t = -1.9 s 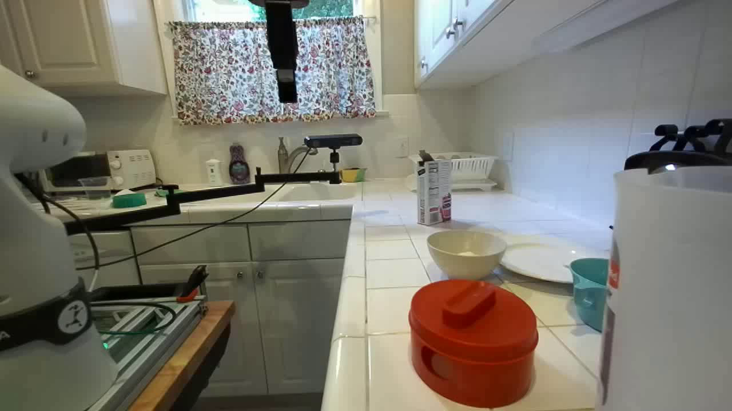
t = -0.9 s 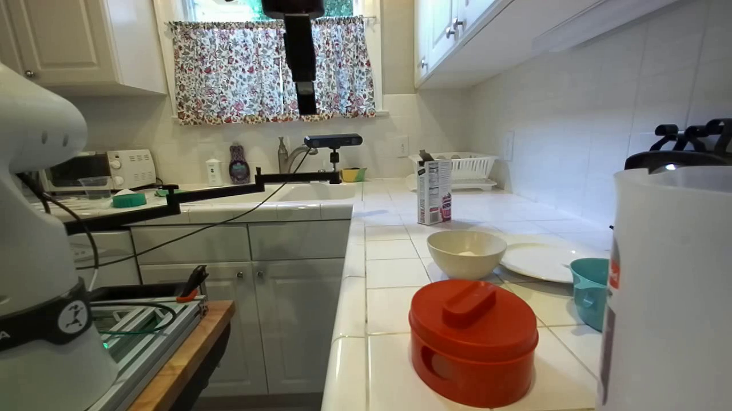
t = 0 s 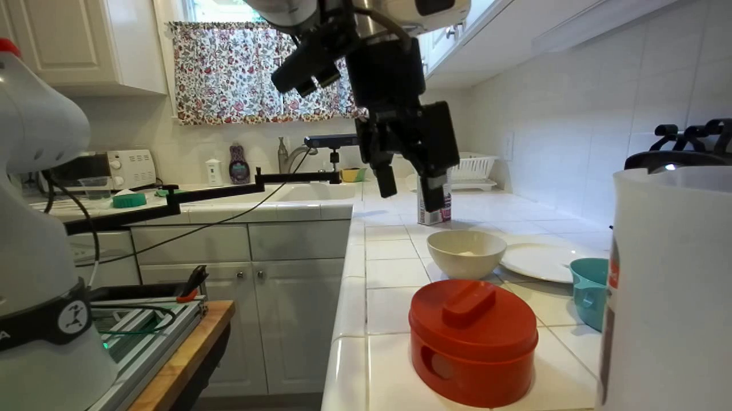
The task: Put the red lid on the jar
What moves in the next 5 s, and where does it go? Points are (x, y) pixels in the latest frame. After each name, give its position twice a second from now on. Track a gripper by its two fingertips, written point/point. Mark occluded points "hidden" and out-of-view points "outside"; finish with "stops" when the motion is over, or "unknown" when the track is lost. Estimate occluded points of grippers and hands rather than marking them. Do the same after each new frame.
red lid: (474, 341) (474, 341) (474, 341) (474, 341) (474, 341) (474, 341) (474, 341) (474, 343) (479, 333) (491, 259) (506, 165)
gripper: (435, 209)/(391, 198) (484, 265)/(424, 249) (511, 282)/(441, 266) (509, 288)/(439, 271) (524, 291)/(450, 271) (528, 302)/(452, 275) (508, 313)/(461, 293) (496, 310)/(472, 300) (499, 305)/(472, 295) (502, 230)/(473, 226) (511, 146)/(479, 150)

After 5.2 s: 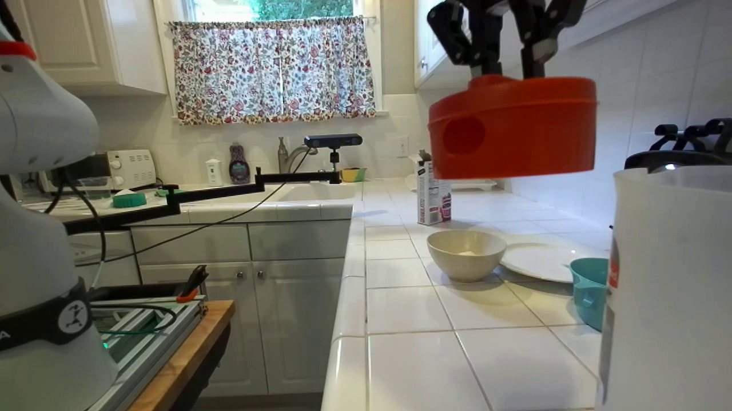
red lid: (512, 127) (598, 80) (665, 58) (704, 72) (715, 99) (719, 111) (717, 114) (713, 109) (710, 107) (707, 113) (704, 136)
gripper: (536, 99)/(501, 108) outside/(577, 19) outside/(720, 18) outside outside outside outside outside outside outside outside

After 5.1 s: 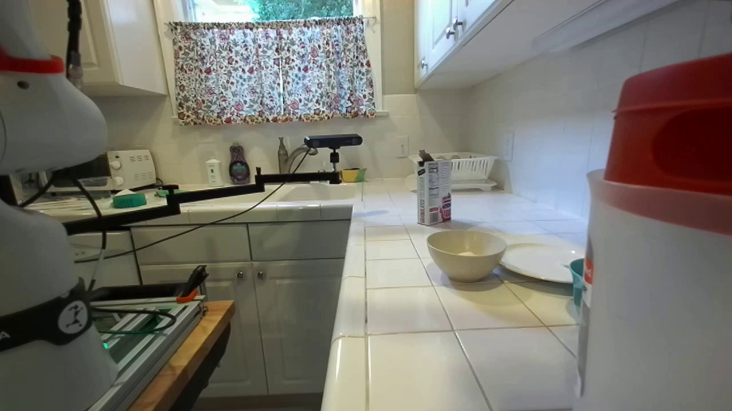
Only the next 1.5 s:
red lid: (703, 139) (701, 151) (699, 158) (700, 158)
gripper: outside outside outside/(704, 12) outside

